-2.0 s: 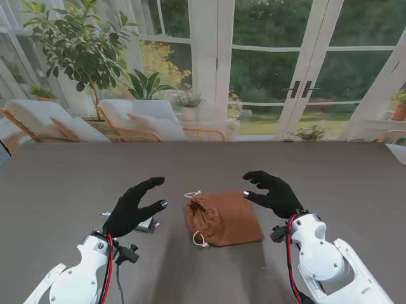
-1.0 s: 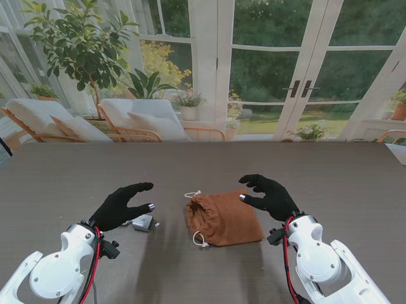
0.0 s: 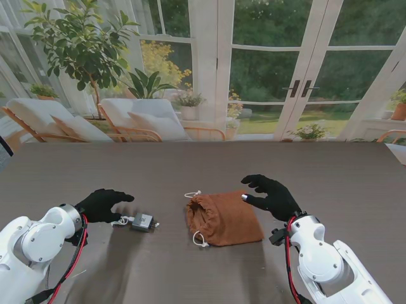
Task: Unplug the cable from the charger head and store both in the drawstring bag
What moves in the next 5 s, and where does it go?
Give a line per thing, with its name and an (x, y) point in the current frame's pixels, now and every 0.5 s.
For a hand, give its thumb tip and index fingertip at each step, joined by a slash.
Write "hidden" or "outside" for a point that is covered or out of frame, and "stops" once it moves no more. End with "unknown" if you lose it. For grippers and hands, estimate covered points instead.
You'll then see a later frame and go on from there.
gray charger head: (143, 222) (143, 222) (143, 222) (144, 223) (147, 221) (152, 219) (160, 214) (173, 201) (184, 196) (191, 196) (193, 196)
coiled white USB cable: (117, 220) (117, 220) (118, 220) (120, 221) (123, 222) (127, 222) (136, 213) (147, 201) (157, 194) (164, 194) (167, 193)
left hand: (120, 217)/(133, 198) (120, 221)/(132, 205) (120, 225)/(130, 212) (121, 226)/(129, 215) (124, 228)/(131, 215) (131, 229)/(135, 216) (141, 220)/(142, 208) (155, 206)/(154, 196) (166, 201)/(165, 191) (172, 201)/(172, 191) (176, 200)/(176, 189)
right hand: (243, 196)/(242, 182) (243, 196)/(242, 182) (243, 196)/(242, 182) (243, 196)/(242, 183) (243, 196)/(242, 183) (242, 197)/(241, 184) (238, 199)/(237, 186) (221, 203)/(221, 187) (202, 205)/(205, 178) (184, 212)/(186, 177) (181, 216)/(183, 182)

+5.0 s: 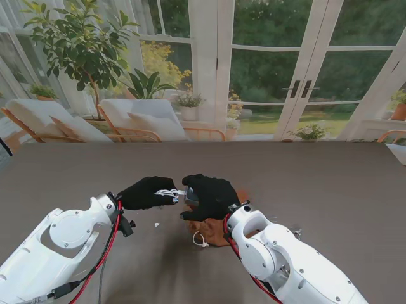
gray charger head: (193, 196) (195, 196) (193, 199) (190, 203) (189, 205) (190, 206) (190, 213) (178, 231) (175, 240) (172, 246) (169, 252)
coiled white USB cable: (167, 193) (168, 194) (167, 194) (166, 197) (162, 199) (158, 199) (153, 196) (146, 195) (145, 195) (144, 196) (142, 197)
left hand: (176, 200)/(176, 189) (176, 201)/(176, 190) (176, 201)/(175, 191) (174, 204)/(173, 193) (170, 206)/(169, 196) (165, 206)/(164, 195) (159, 203)/(158, 192) (154, 202)/(151, 191) (153, 202)/(150, 191) (151, 203)/(149, 192) (150, 204)/(147, 193)
right hand: (181, 216)/(183, 182) (182, 209)/(185, 183) (180, 212)/(187, 186) (178, 218)/(185, 188) (178, 220)/(183, 189) (179, 222)/(184, 191) (179, 228)/(184, 197) (169, 246)/(170, 215) (165, 255)/(165, 226) (165, 261)/(161, 233) (164, 267)/(157, 240)

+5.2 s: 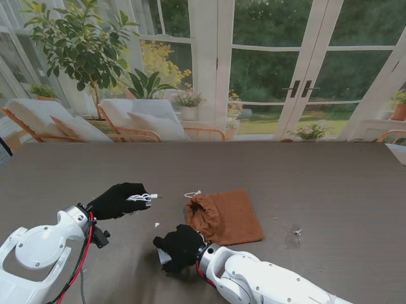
right hand: (164, 269)/(155, 243) (165, 268)/(156, 244) (168, 268)/(157, 246) (170, 269)/(158, 248) (171, 270)/(158, 248) (172, 269)/(158, 244) (170, 265)/(159, 237) (170, 252)/(164, 227) (179, 230)/(181, 207) (192, 213)/(197, 189) (197, 209)/(204, 187)

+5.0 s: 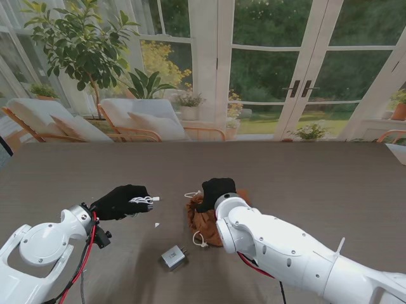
coiled white USB cable: (145, 200) (145, 201) (145, 202) (145, 201) (146, 194) (152, 184) (158, 173) (162, 166) (167, 161) (170, 160) (172, 162)
brown drawstring bag: (223, 218) (223, 218) (223, 218) (222, 218) (218, 217) (209, 216) (198, 214) (190, 209) (183, 206) stops
left hand: (152, 206)/(149, 196) (152, 208)/(150, 198) (152, 208)/(150, 198) (152, 207)/(150, 197) (154, 201)/(151, 190) (159, 189)/(156, 179) (166, 177)/(163, 167) (171, 170)/(167, 159) (176, 166)/(171, 155) (179, 166)/(174, 154) (180, 167)/(176, 155)
right hand: (197, 209)/(204, 187) (200, 213)/(206, 193) (203, 211)/(205, 193) (205, 208)/(206, 193) (205, 202)/(209, 189) (201, 192)/(207, 183) (195, 187)/(201, 178) (189, 182)/(195, 173) (187, 178)/(193, 170) (185, 175)/(193, 167) (184, 176)/(192, 168)

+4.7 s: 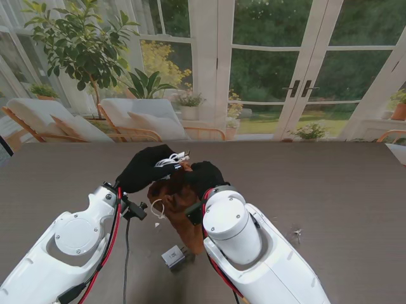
left hand: (180, 167)/(175, 155) (180, 168)/(177, 156) (180, 170)/(181, 156) (180, 171)/(186, 159) (174, 171)/(179, 158) (166, 170)/(169, 156) (157, 170)/(160, 155) (158, 173)/(159, 160) (161, 177)/(160, 167) (164, 182)/(160, 174) (163, 179)/(159, 171)

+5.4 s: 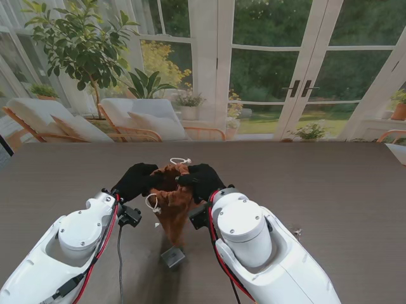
brown drawstring bag: (173, 201) (168, 199) (163, 196) (155, 199) (144, 201) (139, 203) (135, 205) (134, 207) stops
left hand: (162, 177)/(157, 168) (157, 174)/(152, 165) (154, 171)/(148, 163) (150, 171)/(143, 164) (145, 172)/(138, 165) (139, 173)/(132, 166) (134, 175)/(127, 168) (133, 177)/(126, 170) stops
right hand: (177, 179)/(188, 168) (178, 181)/(188, 169) (176, 180)/(185, 167) (173, 178)/(181, 170) (171, 177)/(178, 172) (178, 196)/(180, 182) (185, 217)/(180, 195) (185, 239)/(175, 216) (183, 253)/(170, 230) (182, 257)/(169, 235) (182, 258)/(169, 237)

